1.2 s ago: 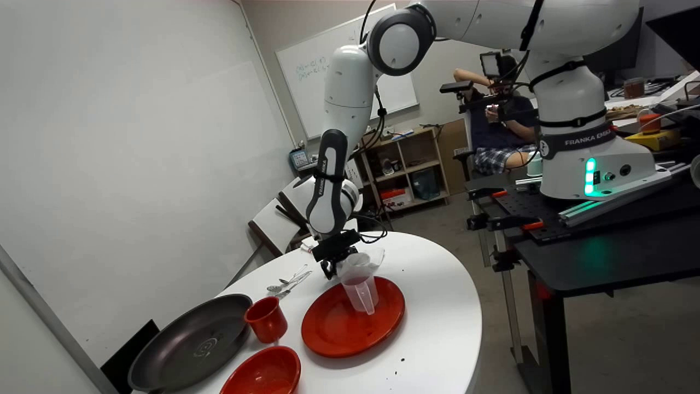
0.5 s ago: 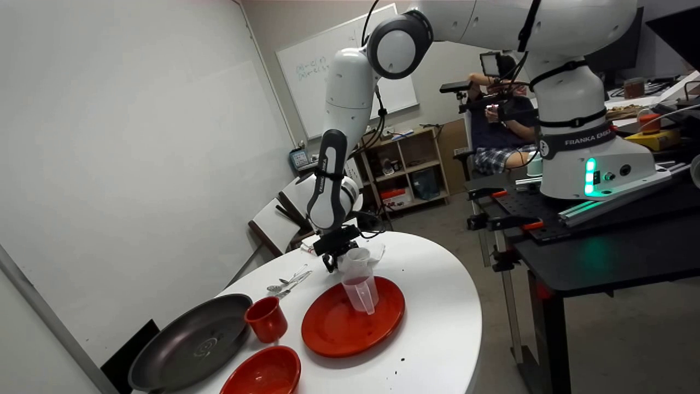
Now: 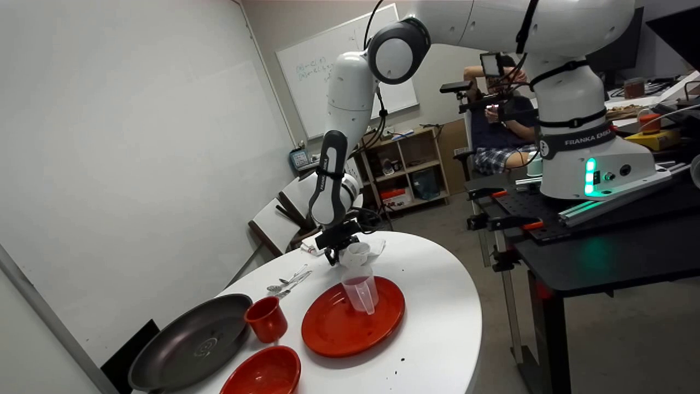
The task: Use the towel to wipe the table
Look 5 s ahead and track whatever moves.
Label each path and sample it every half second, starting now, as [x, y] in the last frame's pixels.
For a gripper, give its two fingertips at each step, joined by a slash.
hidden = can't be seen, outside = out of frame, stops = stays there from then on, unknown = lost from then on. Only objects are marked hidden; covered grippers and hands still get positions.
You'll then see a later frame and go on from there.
gripper: [350, 265]/[350, 265] [350, 265]/[350, 265] [348, 269]/[348, 269] [347, 274]/[347, 274] [346, 274]/[346, 274] [346, 274]/[346, 274] [350, 274]/[346, 276] [360, 271]/[344, 281] [362, 267]/[339, 281] [349, 257]/[326, 271] [343, 238]/[320, 254]

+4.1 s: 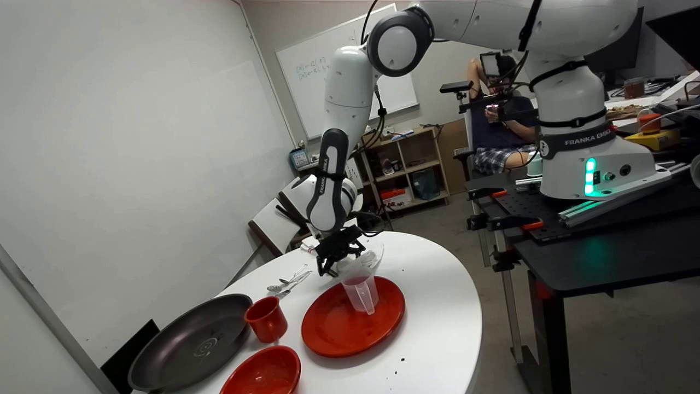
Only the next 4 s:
gripper: [359, 266]/[336, 280] [347, 252]/[323, 267] [341, 233]/[320, 249] [342, 210]/[327, 225] [364, 188]/[355, 201] [382, 174]/[374, 184] [390, 161]/[382, 169] [388, 167]/[380, 175] [389, 172]/[381, 180]

